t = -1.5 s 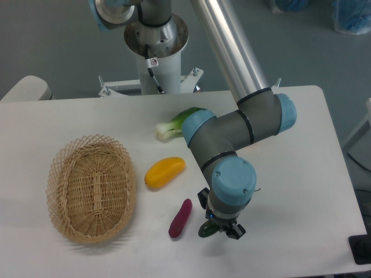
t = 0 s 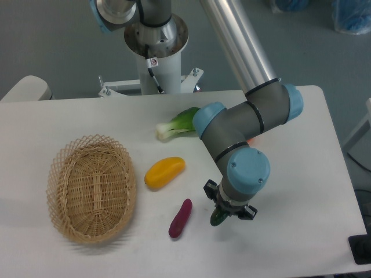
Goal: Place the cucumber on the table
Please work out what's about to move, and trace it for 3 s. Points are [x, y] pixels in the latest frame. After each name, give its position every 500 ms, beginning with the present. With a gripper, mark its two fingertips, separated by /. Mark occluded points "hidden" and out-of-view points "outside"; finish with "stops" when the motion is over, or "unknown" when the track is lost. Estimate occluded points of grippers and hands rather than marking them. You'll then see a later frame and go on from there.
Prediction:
dark green cucumber: [230, 202] [229, 192] [228, 182] [232, 180] [240, 186] stops
gripper: [232, 211]/[220, 203] [232, 201]/[220, 196] [233, 185]/[221, 182] [232, 187]/[213, 183] [241, 188]/[210, 181] [248, 202]/[217, 189] [257, 220]/[228, 200]

